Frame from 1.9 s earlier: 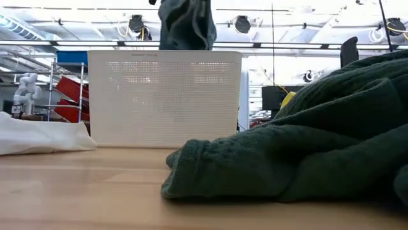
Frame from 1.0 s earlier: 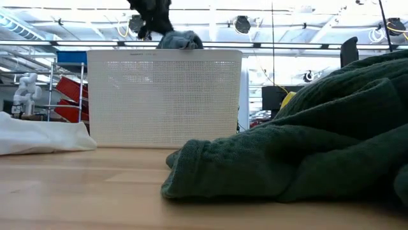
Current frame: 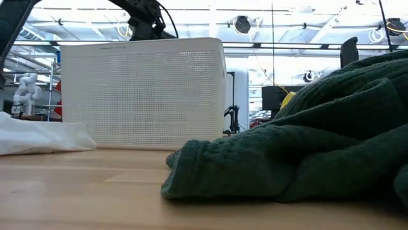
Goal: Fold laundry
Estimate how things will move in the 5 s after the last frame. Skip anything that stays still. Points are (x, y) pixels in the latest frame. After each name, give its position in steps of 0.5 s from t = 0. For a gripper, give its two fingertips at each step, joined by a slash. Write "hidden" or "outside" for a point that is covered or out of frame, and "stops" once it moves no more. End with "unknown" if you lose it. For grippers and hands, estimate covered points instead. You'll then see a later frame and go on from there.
white laundry basket: (145, 95) (155, 87) (162, 82) (156, 81) (158, 80) (166, 82) (159, 90) (163, 91) stops
robot's left gripper: (126, 89)/(126, 89) (126, 82)/(125, 81) (143, 55)/(143, 55) (146, 41)/(145, 41) (153, 68)/(152, 68) (164, 96)/(163, 96) (155, 110)/(154, 110) (166, 96)/(163, 95) (164, 46)/(161, 44) outside (151, 9)/outside
robot's right gripper: outside outside outside outside outside outside outside outside outside outside outside/(285, 1)

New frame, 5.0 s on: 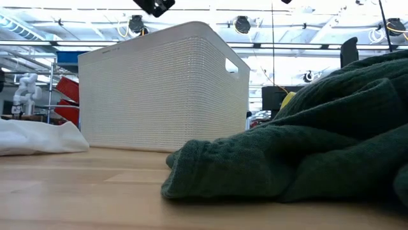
white laundry basket: (164, 91) (164, 91) (166, 92) (169, 95) (171, 97) stops
dark green garment: (319, 142) (319, 142) (319, 142) (319, 142) (319, 142) (319, 142) (319, 142) (319, 142) (319, 142) (319, 142) (309, 139)
robot's left gripper: (151, 9)/outside (150, 24)/(149, 24) (181, 28)/(180, 28) (207, 47)/(207, 47) (205, 33)/(204, 33) outside outside outside outside (161, 6)/outside outside
robot's right gripper: outside/(285, 1) outside/(283, 0) outside/(282, 1) outside/(281, 1) outside/(281, 1) outside/(281, 1) outside outside/(311, 11) (346, 31)/(353, 35) (390, 86)/(395, 75) outside

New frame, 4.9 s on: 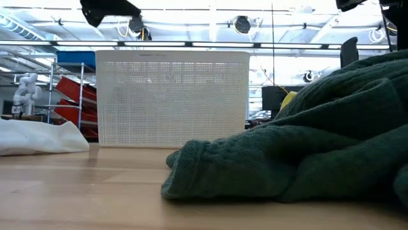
dark green garment: (319, 142) (269, 128) (220, 115) (210, 135) (218, 154) (223, 160) (223, 160) (223, 160) (220, 152) (202, 116) (144, 101)
robot's left gripper: (140, 2)/outside outside outside outside (173, 3)/outside (182, 96)/(188, 89) (176, 123)/(181, 118) (176, 133)/(181, 128) (182, 135)/(182, 135) outside outside
robot's right gripper: outside (318, 56)/(318, 56) outside outside outside outside outside outside outside outside outside

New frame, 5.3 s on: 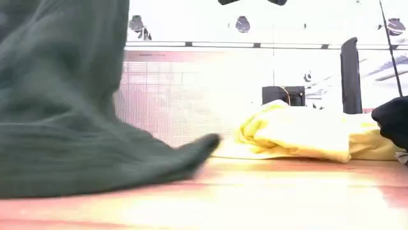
dark green garment: (73, 112) (89, 115) (92, 116) (103, 111) (127, 65) (179, 98) (219, 126) (216, 131) stops
robot's left gripper: outside outside outside outside outside outside outside outside outside outside (19, 51)/outside
robot's right gripper: outside/(219, 2) (188, 70)/(204, 82) (181, 159)/(197, 157) (199, 96)/(199, 96) outside outside (326, 96)/(326, 96) (325, 131)/(325, 131) (325, 130)/(325, 130) (331, 129)/(331, 129) (330, 129)/(330, 129)

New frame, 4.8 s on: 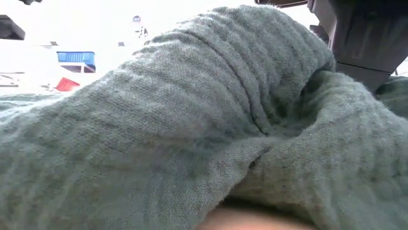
dark green garment: (214, 133) (214, 133) (214, 131) (215, 130) (210, 129) (156, 93) (93, 49) (102, 44) (112, 38) (134, 80) (175, 141)
robot's left gripper: outside (112, 40)/(90, 20) (151, 97)/(140, 89) (152, 156)/(140, 160) (158, 117)/(158, 117) outside outside outside outside outside outside
robot's right gripper: (330, 129)/(330, 129) (328, 128)/(328, 128) (321, 122)/(321, 122) (327, 120)/(327, 120) (328, 122)/(328, 122) (313, 59)/(313, 59) outside outside outside (337, 19)/(336, 19) outside

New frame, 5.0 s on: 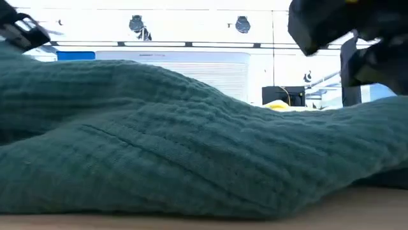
dark green garment: (175, 141) (175, 141) (177, 135) (182, 120) (157, 90) (108, 68) (90, 101) (76, 128) (73, 127) (77, 104) (92, 73)
robot's right gripper: outside (317, 76)/(311, 97) (324, 120)/(317, 129) (319, 92)/(319, 92) outside outside outside (182, 80)/(190, 88) (164, 142)/(183, 144) (179, 109)/(179, 109) outside

